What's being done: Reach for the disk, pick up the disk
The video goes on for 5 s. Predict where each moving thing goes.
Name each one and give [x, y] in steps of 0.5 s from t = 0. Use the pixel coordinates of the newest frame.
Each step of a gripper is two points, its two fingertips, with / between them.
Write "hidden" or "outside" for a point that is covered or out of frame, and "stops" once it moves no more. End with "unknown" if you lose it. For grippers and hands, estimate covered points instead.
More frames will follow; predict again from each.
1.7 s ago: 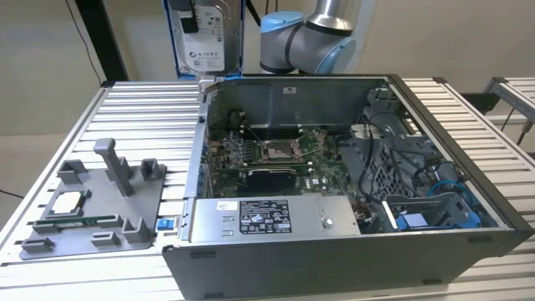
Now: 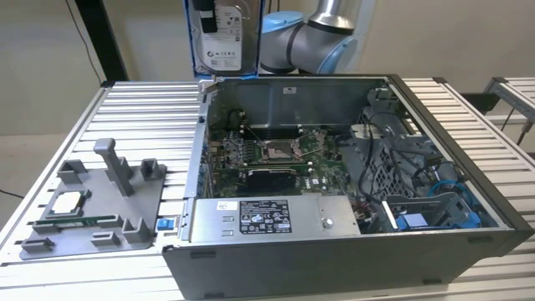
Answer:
hard disk in blue caddy: [226, 33] [229, 33] [235, 33] [241, 33] [248, 33] [256, 33] [263, 33] [270, 33] [276, 33] [283, 33] [289, 33]
gripper: [222, 39]/[222, 39] [226, 39]/[226, 39] [231, 39]/[231, 39] [238, 39]/[238, 39] [245, 39]/[245, 39] [252, 38]/[252, 38] [260, 38]/[260, 38] [266, 38]/[266, 38] [273, 38]/[273, 38] [279, 38]/[279, 38] [285, 38]/[285, 38]

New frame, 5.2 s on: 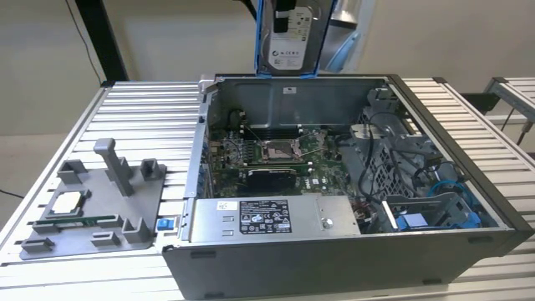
hard disk in blue caddy: [292, 33] [296, 33] [301, 33] [306, 33] [308, 33] [308, 33] [309, 34] [310, 35] [311, 37] stops
gripper: [288, 38]/[288, 38] [294, 38]/[294, 38] [300, 38]/[300, 38] [302, 38]/[302, 38] [303, 38]/[303, 38] [303, 39]/[303, 39] [304, 40]/[304, 40] [305, 42]/[305, 42] [306, 43]/[306, 43] [306, 45]/[306, 45] [307, 48]/[307, 48]

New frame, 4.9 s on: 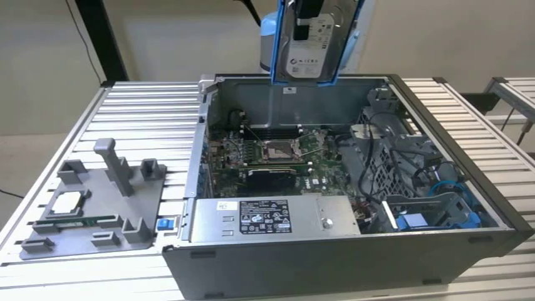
hard disk in blue caddy: [313, 39] [314, 41] [315, 42] [317, 44] [318, 46] [320, 49] [321, 52] [322, 55] [324, 58] stops
gripper: [307, 47]/[307, 47] [308, 49]/[308, 49] [309, 51]/[309, 51] [310, 53]/[310, 53] [311, 56]/[311, 56] [313, 58]/[313, 58] [314, 61]/[314, 61] [316, 67]/[316, 67] [317, 71]/[317, 71] stops

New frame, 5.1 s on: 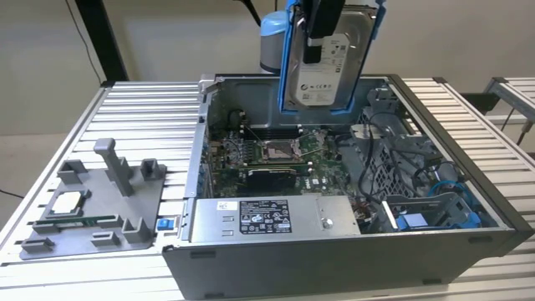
hard disk in blue caddy: [327, 61] [330, 67] [334, 73] [337, 78] [340, 82] [340, 84] [341, 85] [342, 86] [345, 91] [347, 95] [350, 99]
gripper: [319, 74]/[319, 74] [322, 79]/[322, 79] [325, 87]/[325, 87] [329, 94]/[329, 94] [331, 100]/[331, 100] [332, 102]/[332, 102] [332, 102]/[332, 102] [332, 103]/[332, 103] [334, 107]/[334, 107] [337, 113]/[337, 113] [340, 118]/[340, 118]

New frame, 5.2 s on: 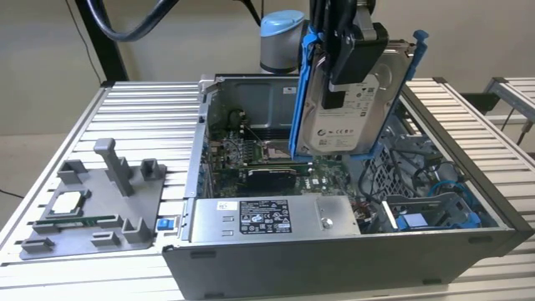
hard disk in blue caddy: [351, 101] [351, 101] [352, 102] [354, 104] [363, 106] [375, 109] [387, 112] [398, 114] [406, 116] [416, 118] [425, 120]
gripper: [340, 118]/[340, 118] [340, 118]/[340, 118] [340, 119]/[340, 119] [342, 120]/[342, 120] [351, 122]/[351, 122] [360, 124]/[360, 124] [370, 126]/[370, 126] [379, 128]/[379, 128] [387, 130]/[387, 130] [395, 131]/[395, 131] [402, 132]/[402, 132]

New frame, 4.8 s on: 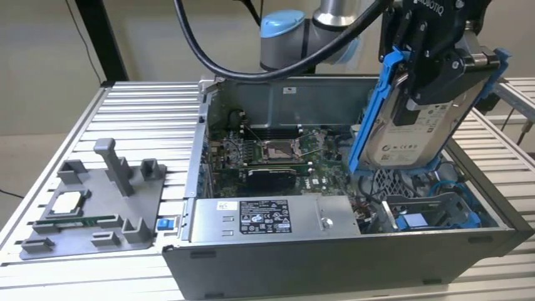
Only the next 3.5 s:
hard disk in blue caddy: [421, 119] [430, 121] [440, 124] [452, 127] [461, 130] [471, 134] [479, 137] [484, 139]
gripper: [399, 132]/[399, 132] [407, 133]/[407, 133] [416, 136]/[416, 136] [425, 139]/[425, 139] [434, 142]/[434, 142] [443, 145]/[443, 145] [452, 148]/[452, 148] [454, 149]/[454, 149]

